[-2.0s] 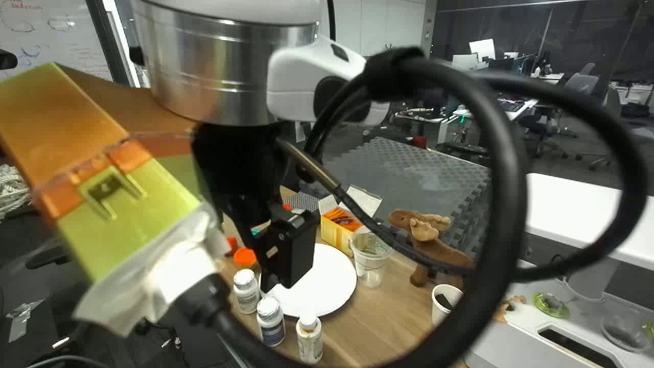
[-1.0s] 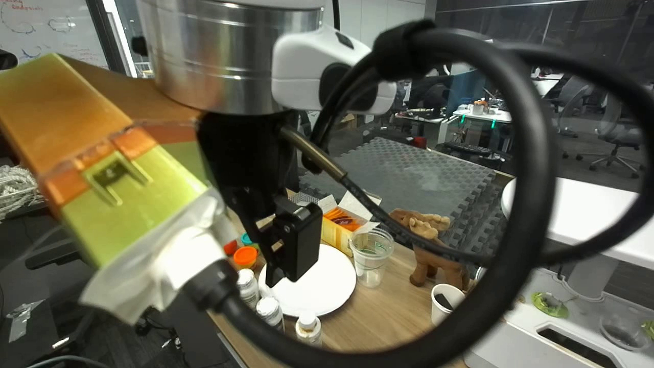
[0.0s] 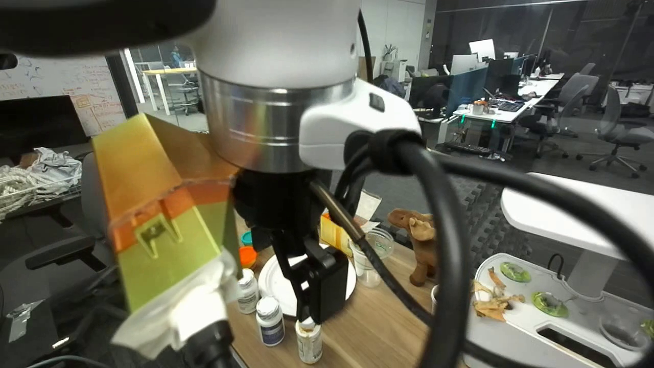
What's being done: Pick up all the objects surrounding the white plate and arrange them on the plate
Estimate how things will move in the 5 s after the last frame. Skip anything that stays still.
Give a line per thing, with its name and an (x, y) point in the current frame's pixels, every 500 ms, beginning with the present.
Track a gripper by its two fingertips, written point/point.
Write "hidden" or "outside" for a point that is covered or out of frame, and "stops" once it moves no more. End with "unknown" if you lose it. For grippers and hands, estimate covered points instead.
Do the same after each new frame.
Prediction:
white pill bottle with tan label: (310, 338) (310, 338) (310, 338) (310, 338) (310, 338) (310, 338) (310, 338) (314, 337) (321, 334) (327, 323) (326, 275)
gripper: (306, 311)/(264, 250) (311, 338)/(278, 285) (318, 339)/(283, 286) (311, 342)/(281, 291) (300, 320)/(277, 283) (307, 333)/(289, 293) (307, 346)/(294, 302) (304, 340)/(299, 319) (309, 338)/(305, 324) (324, 313)/(320, 301) (326, 253)/(320, 244)

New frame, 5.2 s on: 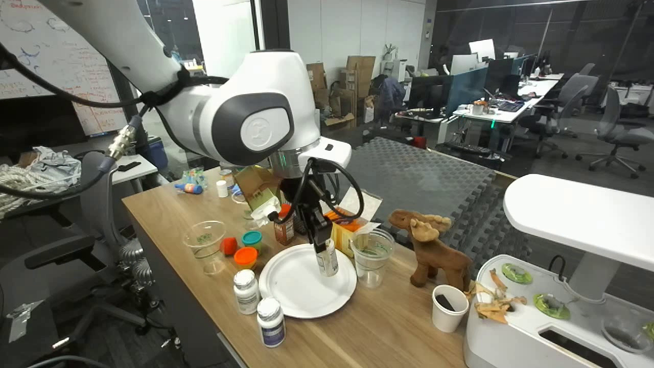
white pill bottle with tan label: (326, 257) (324, 267) stops
white pill bottle with blue label: (271, 322) (271, 322) (271, 322) (271, 322) (271, 322) (271, 322) (271, 322) (271, 322) (271, 322) (277, 322) (287, 306)
gripper: (321, 250)/(315, 242) (317, 265)/(312, 258) (322, 266)/(314, 256) (337, 269)/(316, 247) (321, 295)/(299, 266) (285, 315)/(267, 279) (261, 324)/(248, 284) (263, 326)/(252, 285) (267, 331)/(256, 293) (273, 324)/(267, 304) (286, 323)/(279, 304)

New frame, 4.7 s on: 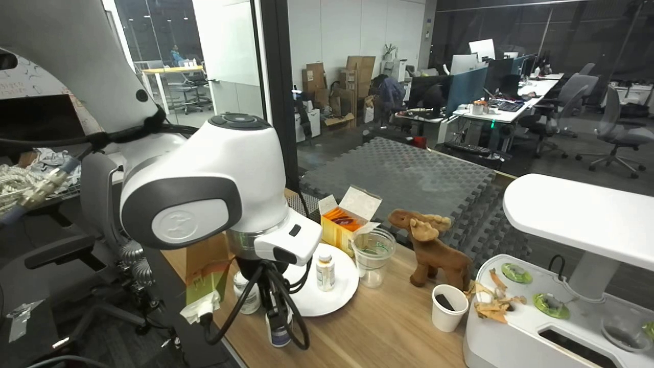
white pill bottle with blue label: (279, 322) (290, 298) (302, 273) (307, 268) (307, 274) (307, 281) stops
gripper: (277, 325)/(271, 305) (294, 311)/(285, 293) (311, 265)/(300, 252) (304, 276)/(294, 263) (306, 283)/(296, 270) (312, 287)/(297, 268) (315, 279)/(292, 254) (273, 271)/(250, 248) (236, 279)/(213, 255) (240, 283)/(218, 258) (239, 296)/(218, 271)

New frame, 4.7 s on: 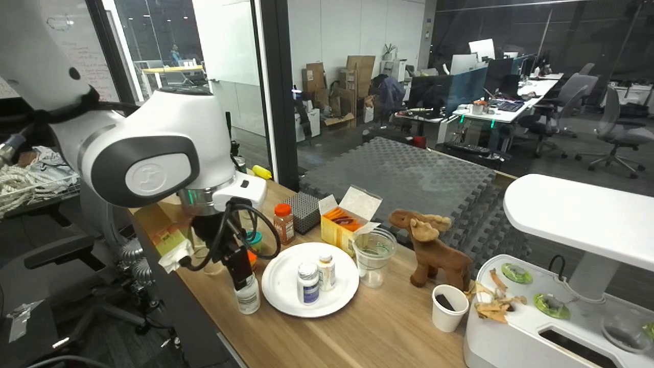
white pill bottle with grey label: (246, 291) (246, 291) (246, 291) (249, 291) (258, 279) (268, 264) (282, 254) (301, 254) (317, 254) (325, 253) (327, 252)
gripper: (240, 286)/(219, 261) (240, 298)/(219, 272) (246, 291)/(229, 272) (248, 290)/(238, 278) (260, 284)/(248, 274) (267, 265)/(254, 257) (286, 246)/(273, 240) (304, 248)/(292, 241) (320, 248)/(308, 242) (328, 248)/(316, 241) (337, 243)/(312, 230)

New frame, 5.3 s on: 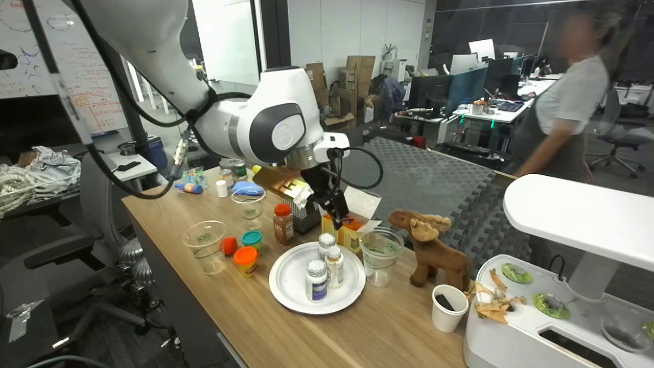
clear plastic cup: (207, 246) (207, 246) (207, 246) (207, 246) (207, 246) (207, 246) (208, 246) (210, 246) (212, 245) (219, 239) (224, 208)
gripper: (338, 228)/(312, 215) (308, 217)/(283, 204) (247, 215)/(223, 200) (206, 234)/(183, 217) (200, 237)/(179, 219) (205, 247)/(185, 228) (212, 254)/(197, 239) (214, 252)/(210, 248) (216, 244)/(215, 243) (224, 237)/(223, 236) (235, 203)/(234, 201)

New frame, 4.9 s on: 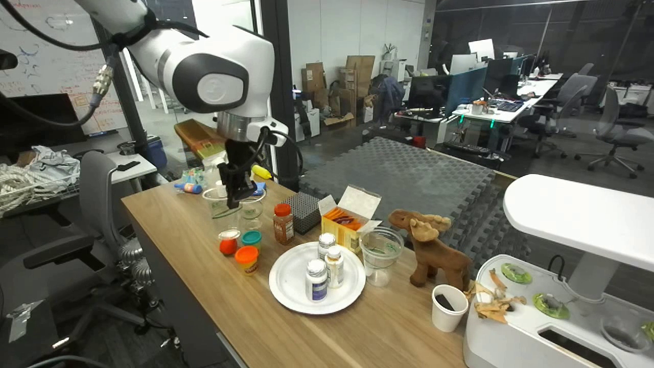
clear plastic cup: (224, 212) (227, 183) (232, 177) (236, 178) (241, 179) (246, 190) (249, 201) (249, 205) stops
gripper: (233, 208)/(232, 206) (236, 176)/(235, 174) (239, 169)/(238, 168) (246, 168)/(245, 167) (251, 176)/(250, 174) (252, 184)/(248, 179) (256, 188)/(243, 172) (252, 198)/(235, 178) (252, 203)/(235, 186) (261, 205)/(244, 189) (259, 210)/(247, 198)

